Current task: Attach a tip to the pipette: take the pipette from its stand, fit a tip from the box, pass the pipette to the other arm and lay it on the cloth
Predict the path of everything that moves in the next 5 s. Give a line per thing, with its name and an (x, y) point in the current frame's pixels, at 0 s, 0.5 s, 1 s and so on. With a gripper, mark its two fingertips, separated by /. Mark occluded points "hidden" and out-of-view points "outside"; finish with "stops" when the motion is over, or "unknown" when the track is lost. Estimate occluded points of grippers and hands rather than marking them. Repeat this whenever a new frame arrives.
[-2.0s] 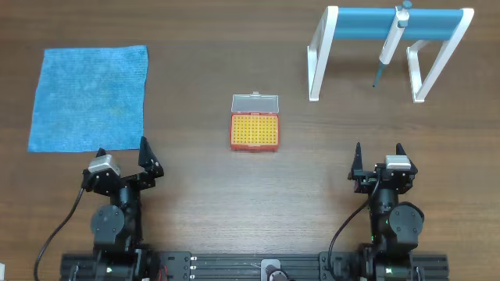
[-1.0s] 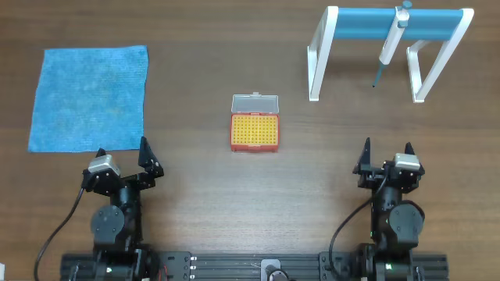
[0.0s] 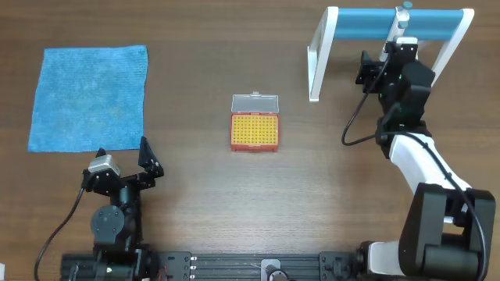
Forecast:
white and blue pipette: (393, 39) (390, 37) (377, 34) (252, 55) (271, 96) (261, 103) (256, 103) stops
right gripper: (364, 51)/(404, 55) (375, 48)/(392, 52) (362, 48)/(380, 51) (237, 66)/(255, 67) (258, 98)/(273, 101) (249, 109)/(265, 109) (245, 110)/(261, 110) stops

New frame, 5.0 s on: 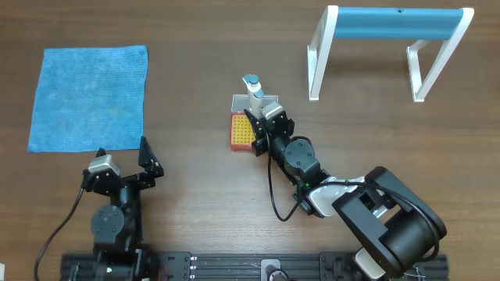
white and blue pipette: (255, 102) (255, 102) (255, 102) (255, 101) (255, 98) (256, 98) (257, 99) (267, 99) (278, 99) (284, 99) (277, 103)
yellow pipette tip: hidden hidden hidden hidden hidden hidden hidden hidden hidden (256, 140) (245, 153)
right gripper: (245, 109)/(261, 109) (245, 109)/(261, 109) (245, 109)/(261, 109) (245, 109)/(262, 109) (245, 107)/(261, 107) (245, 107)/(262, 107) (246, 108)/(263, 108) (251, 108)/(268, 106) (256, 108)/(272, 104) (258, 110)/(272, 104) (250, 119)/(261, 112)

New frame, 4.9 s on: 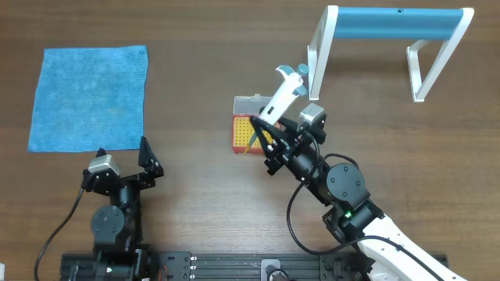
white and blue pipette: (278, 102) (275, 107) (257, 125) (245, 142) (244, 142) (245, 139) (245, 136) (222, 124) (130, 98) (74, 84) (75, 87)
yellow pipette tip: (247, 149) (238, 167) (233, 197) (232, 218) (234, 218) (237, 214) (237, 213) (237, 205) hidden hidden hidden
left gripper: (102, 148)/(144, 137) (129, 146)/(160, 139) (174, 149)/(183, 148) (226, 124)/(228, 121) (251, 119)/(252, 124) (264, 121)/(264, 133) (256, 121)/(257, 125) (230, 111)/(233, 112) (128, 86)/(138, 85) (67, 72)/(81, 70) (68, 74)/(84, 73)
right gripper: (251, 117)/(262, 109) (247, 125)/(256, 121) (233, 148)/(240, 144) (226, 167)/(232, 163) (227, 167)/(232, 163) (229, 163)/(234, 159) (232, 163)/(237, 157) (248, 155)/(253, 144) (279, 145)/(282, 136) (290, 137)/(293, 129) (277, 133)/(282, 126)

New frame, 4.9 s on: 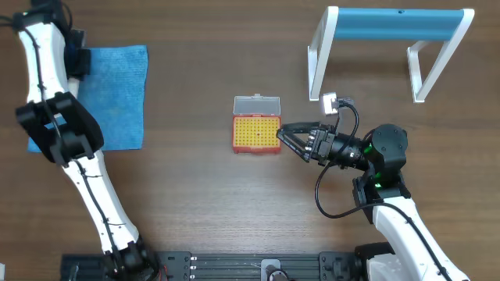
white and blue pipette: (73, 87) (82, 87) (90, 87) stops
left gripper: (66, 74)/(82, 73) (75, 72)/(92, 72) (83, 69)/(101, 70) (67, 32)/(112, 34) (104, 131)/(152, 132) (123, 179)/(167, 177) (120, 176)/(162, 168) (116, 169)/(159, 160) (120, 159)/(157, 150) (123, 149)/(155, 139) (123, 147)/(155, 137)
right gripper: (277, 133)/(282, 126) (277, 131)/(283, 125) (278, 129)/(284, 123) (295, 124)/(301, 112) (337, 141)/(349, 122) (347, 152)/(359, 130) (347, 151)/(359, 130) (347, 151)/(359, 131) (338, 145)/(356, 130) (330, 140)/(353, 128) (342, 142)/(375, 137)

